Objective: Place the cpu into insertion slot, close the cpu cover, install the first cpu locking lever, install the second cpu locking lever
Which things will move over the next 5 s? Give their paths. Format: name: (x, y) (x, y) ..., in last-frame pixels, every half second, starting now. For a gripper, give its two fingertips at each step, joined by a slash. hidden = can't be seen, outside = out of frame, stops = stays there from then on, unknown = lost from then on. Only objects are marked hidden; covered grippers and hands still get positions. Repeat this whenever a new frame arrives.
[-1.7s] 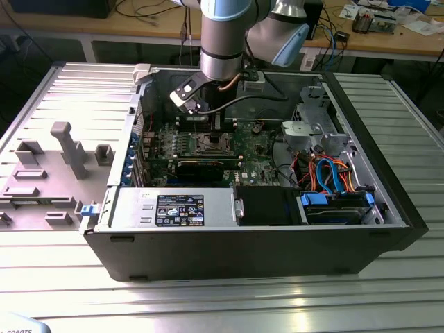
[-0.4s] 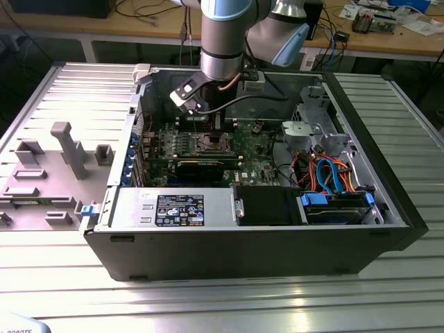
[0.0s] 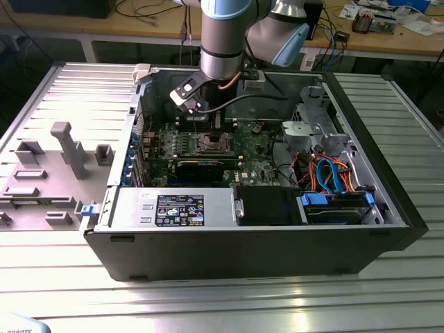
gripper: (214, 141)/(214, 141) (214, 139)/(214, 139) (214, 137)/(214, 137) (215, 135)/(215, 135) (215, 133)/(215, 133) (215, 131)/(215, 131) (215, 129)/(215, 129) (215, 126)/(215, 126) (215, 123)/(215, 122) stops

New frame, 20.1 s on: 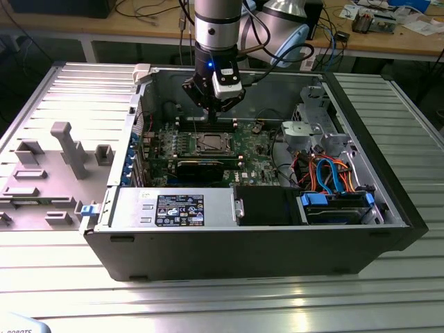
gripper: (213, 123)/(212, 123) (213, 123)/(212, 123) (211, 123)/(210, 123) (204, 123)/(204, 123) (203, 123)/(203, 123) (201, 124)/(201, 123) (198, 124)/(198, 124) (194, 124)/(194, 123) (192, 123)/(191, 123) stops

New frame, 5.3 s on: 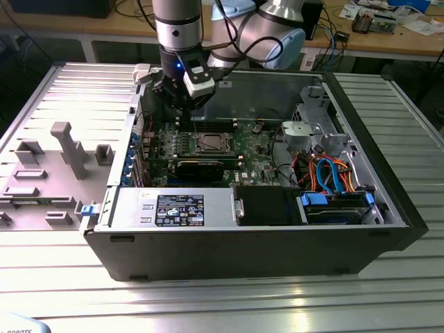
thin metal CPU locking lever: (194, 122) (194, 122) (195, 122) (196, 121) (197, 121) (203, 123) (209, 126) stops
gripper: (188, 122)/(187, 122) (188, 115)/(188, 115) (191, 115)/(191, 115) (193, 116)/(193, 116) (193, 116)/(193, 116) (195, 116)/(194, 116) (195, 116)/(195, 116) (196, 117)/(196, 117) (200, 118)/(200, 118) (203, 120)/(203, 120) (205, 122)/(205, 122)

